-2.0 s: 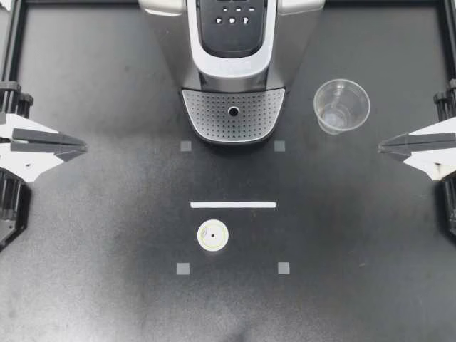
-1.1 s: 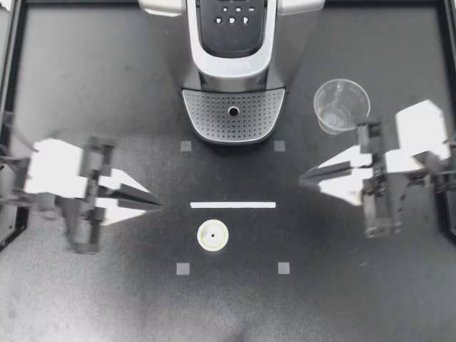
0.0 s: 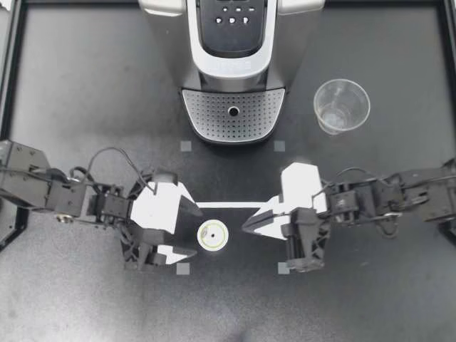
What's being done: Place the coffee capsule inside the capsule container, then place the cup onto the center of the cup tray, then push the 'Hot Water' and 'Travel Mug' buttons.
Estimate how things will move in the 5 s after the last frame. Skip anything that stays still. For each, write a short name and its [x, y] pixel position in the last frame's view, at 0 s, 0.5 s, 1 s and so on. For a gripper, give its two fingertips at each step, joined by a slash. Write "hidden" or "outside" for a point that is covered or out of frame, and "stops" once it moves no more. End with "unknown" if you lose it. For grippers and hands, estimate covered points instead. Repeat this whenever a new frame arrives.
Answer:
white coffee capsule: [212, 235] [212, 235] [212, 235] [213, 235] [212, 234] [210, 232] [209, 229] [209, 229] [209, 229] [212, 225] [216, 220]
silver and black coffee machine lid: [232, 36] [232, 36] [232, 36] [232, 36] [232, 36] [232, 36] [232, 36] [232, 34] [232, 25] [232, 21] [232, 19]
robot's left gripper: [196, 206]/[189, 255] [199, 210]/[193, 258] [209, 212]/[202, 259] [213, 214]/[206, 256] [214, 219]/[210, 249] [211, 216]/[206, 247] [210, 214]/[205, 246] stops
robot's right gripper: [251, 227]/[250, 221] [240, 232]/[240, 227] [235, 234]/[235, 229] [233, 235]/[233, 229] [234, 235]/[233, 230] [247, 194]/[247, 189] [254, 106]/[255, 100] [251, 80]/[252, 75] [252, 60]/[254, 55] outside outside

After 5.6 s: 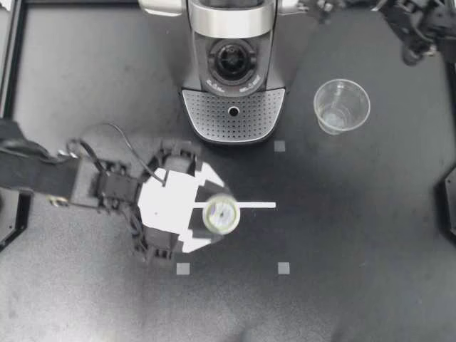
white coffee capsule: [221, 214] [219, 131] [221, 84] [224, 70] [227, 69] [230, 70] [232, 66] [232, 62] stops
robot's left gripper: [224, 199]/[216, 235] [220, 106]/[214, 148] [222, 62]/[217, 105] [224, 51]/[221, 92] [233, 52]/[228, 93] [232, 47]/[227, 93] [234, 41]/[227, 101] [233, 63]/[227, 124] [193, 116]/[190, 179] [179, 150]/[172, 208] [178, 154]/[170, 212]

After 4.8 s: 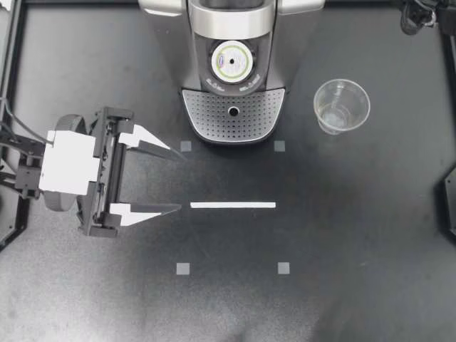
silver and black coffee machine lid: [232, 17] [232, 26] [232, 30] [232, 33] stops
robot's left gripper: [178, 154]/[170, 212] [177, 153]/[170, 211] [177, 153]/[170, 211] [176, 155]/[169, 212] [175, 157]/[168, 213] [174, 161]/[167, 217] [174, 164]/[166, 219] stops
robot's right gripper: outside outside outside [273, 16]/[274, 14] [335, 48]/[336, 46] [381, 100]/[383, 100] [383, 105]/[396, 110] [369, 104]/[387, 109] [366, 103]/[384, 109] [365, 104]/[378, 108] [372, 102]/[373, 102]

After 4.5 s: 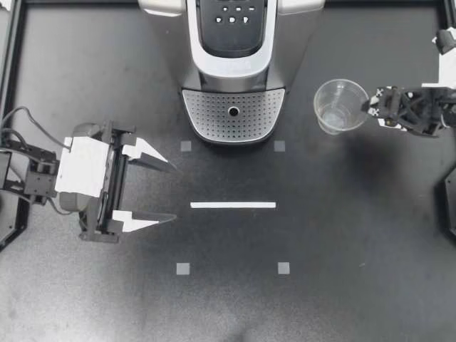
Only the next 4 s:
clear plastic cup: [341, 107] [339, 106] [292, 103] [257, 99] [246, 97] [242, 97] stops
robot's left gripper: [173, 167]/[166, 221] [173, 167]/[165, 221] [173, 167]/[165, 221] [173, 167]/[165, 221] [172, 168]/[164, 221] [171, 168]/[163, 221] [170, 167]/[163, 221] [170, 167]/[162, 221] [162, 160]/[157, 213]
robot's right gripper: [365, 104]/[378, 108] [372, 102]/[373, 102] [321, 99]/[323, 100] [283, 88]/[284, 89] [275, 87]/[277, 87] [270, 87]/[272, 88] [260, 87]/[276, 90] [261, 82]/[278, 86] [292, 99]/[308, 96]

